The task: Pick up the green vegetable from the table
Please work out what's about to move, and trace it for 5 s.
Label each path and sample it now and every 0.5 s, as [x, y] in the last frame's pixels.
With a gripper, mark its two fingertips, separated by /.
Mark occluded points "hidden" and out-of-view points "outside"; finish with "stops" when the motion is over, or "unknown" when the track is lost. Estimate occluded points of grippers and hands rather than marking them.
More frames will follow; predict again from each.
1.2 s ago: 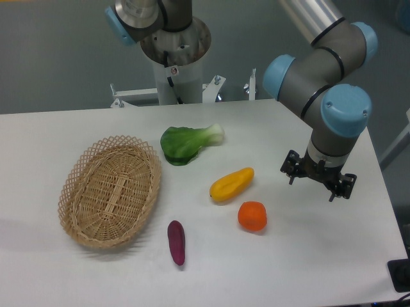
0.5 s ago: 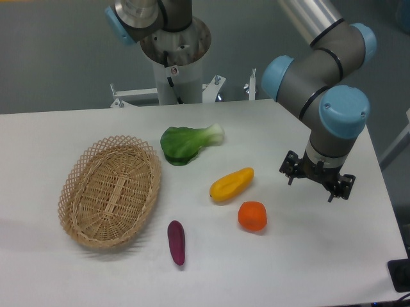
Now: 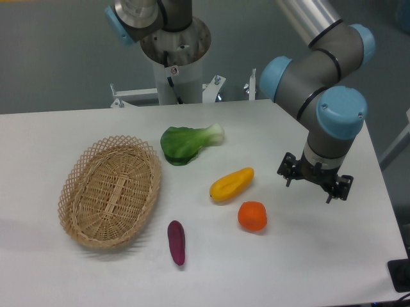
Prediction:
green bok choy: [190, 144] [190, 144] [190, 144] [190, 144] [190, 144] [190, 144] [190, 144] [190, 144] [189, 148] [190, 150] [202, 149]
gripper: [328, 198]/[292, 183] [299, 199]/[264, 182] [247, 173]/[220, 151] [227, 157]/[207, 132] [217, 144]/[199, 119] [217, 146]/[199, 123] [215, 149]/[197, 125] [211, 151]/[194, 128] [208, 154]/[190, 131] [202, 148]/[196, 141] [205, 149]/[200, 144]

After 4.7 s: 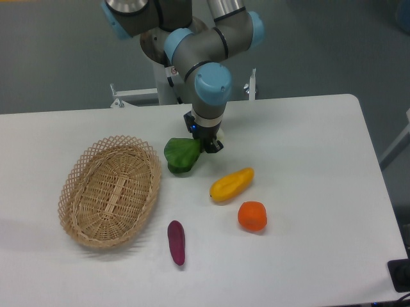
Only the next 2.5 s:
green bok choy: [191, 150] [211, 149] [237, 151] [286, 158] [308, 166] [312, 168]
gripper: [203, 149]/[199, 144] [212, 147]/[207, 142] [250, 144]/[243, 138] [298, 150]/[291, 145] [322, 157]/[315, 153] [325, 160]/[317, 155]

